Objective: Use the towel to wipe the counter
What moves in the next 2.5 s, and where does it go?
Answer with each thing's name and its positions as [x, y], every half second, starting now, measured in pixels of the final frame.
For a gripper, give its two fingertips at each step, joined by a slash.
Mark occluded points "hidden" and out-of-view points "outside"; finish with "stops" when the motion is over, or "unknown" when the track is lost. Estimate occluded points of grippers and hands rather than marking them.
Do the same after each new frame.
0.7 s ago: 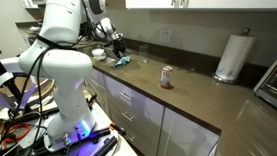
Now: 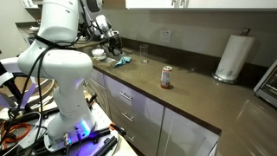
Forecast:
gripper: [122, 53]/[115, 55] [119, 52]/[113, 54] [116, 52]/[109, 53] [113, 52]/[106, 53] [109, 52]/[103, 53] [109, 53]/[103, 53]

